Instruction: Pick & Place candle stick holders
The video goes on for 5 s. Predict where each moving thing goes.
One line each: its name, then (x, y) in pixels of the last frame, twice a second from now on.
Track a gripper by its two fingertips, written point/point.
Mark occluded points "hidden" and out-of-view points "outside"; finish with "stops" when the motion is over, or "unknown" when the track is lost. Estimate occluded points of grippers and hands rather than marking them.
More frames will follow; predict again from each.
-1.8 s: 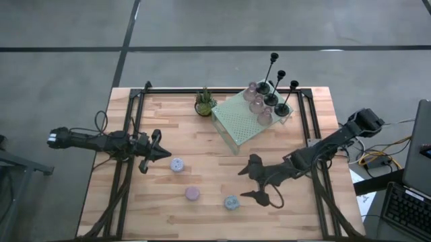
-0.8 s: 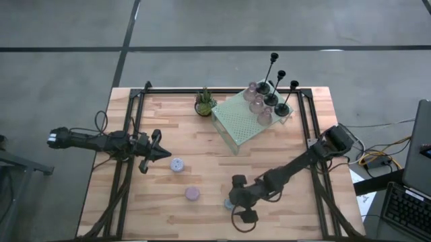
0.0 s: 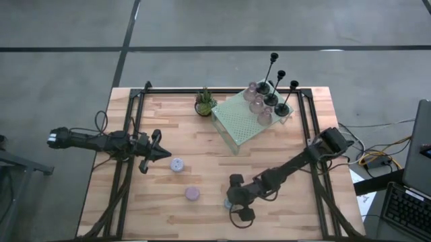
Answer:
blue patterned candle tin: (231, 202) (231, 202) (231, 202) (232, 200) (230, 193) (227, 175) (225, 143) (228, 111) (228, 104) stops
robot's right gripper: (231, 212)/(227, 195) (231, 210)/(227, 196) (231, 209)/(228, 196) (232, 207)/(228, 193) (230, 200)/(227, 186) (226, 186)/(222, 172) (223, 149)/(223, 135) (223, 115)/(229, 105) (223, 108)/(231, 99) (223, 106)/(231, 98) (222, 109)/(230, 101)

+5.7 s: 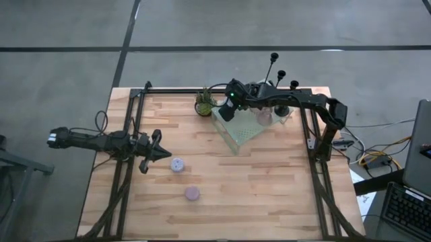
robot's right gripper: (224, 108)/(233, 100) (224, 109)/(234, 98) (225, 111)/(235, 100) (223, 138)/(226, 130) (223, 162)/(223, 162) (239, 154)/(239, 154) (257, 149)/(257, 149) (266, 146)/(266, 146) stops

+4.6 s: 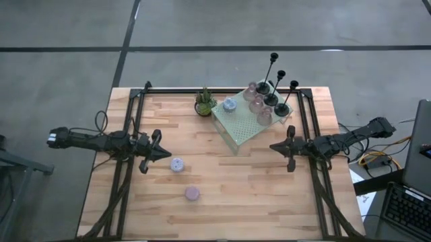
robot's left gripper: (172, 156)/(172, 156) (172, 156)/(172, 156) (172, 156)/(172, 156) (169, 149)/(168, 149) (170, 140)/(170, 141) (175, 144)/(173, 147) (195, 165)/(194, 179) (193, 184)/(194, 199) (192, 188)/(193, 203) stops

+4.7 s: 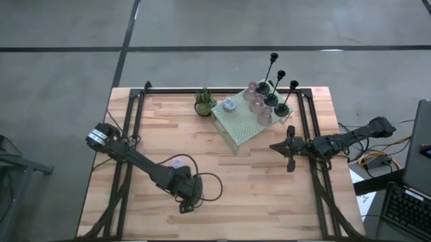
pink candle tin: hidden hidden hidden hidden hidden hidden (229, 141) (238, 119) stops
robot's left gripper: (194, 189)/(195, 203) (194, 189)/(195, 204) (192, 188)/(194, 203) (195, 187)/(196, 203) (197, 185)/(198, 199) (207, 173)/(207, 187) (229, 134)/(231, 148) (239, 111)/(244, 123) (237, 108)/(243, 120) (236, 110)/(241, 122) (238, 106)/(244, 120)

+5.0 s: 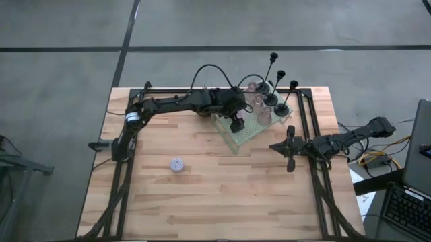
lavender patterned candle tin: (176, 165) (176, 165) (176, 165) (176, 165) hidden hidden hidden hidden (214, 153) (240, 138) (240, 131)
robot's left gripper: (238, 106)/(244, 120) (226, 112)/(230, 127) (198, 135)/(199, 152) (179, 148)/(183, 164) (175, 159)/(179, 174) (180, 161)/(183, 176) (180, 163)/(183, 176) (188, 164)/(191, 176) (215, 149)/(219, 161) (240, 131)/(244, 144) (240, 123)/(245, 135)

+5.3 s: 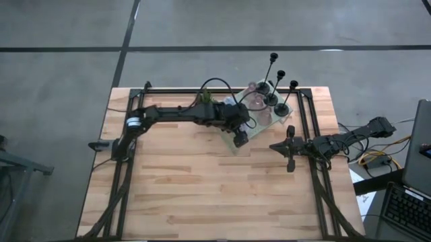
robot's left gripper: (241, 122)/(247, 134) (242, 122)/(249, 134) (243, 117)/(250, 130) (236, 124)/(240, 136) (238, 129)/(240, 136) (240, 124)/(243, 131) (239, 137)/(239, 141) (224, 150)/(224, 150) (194, 143)/(194, 144) (181, 141)/(181, 142) (175, 143)/(175, 144)

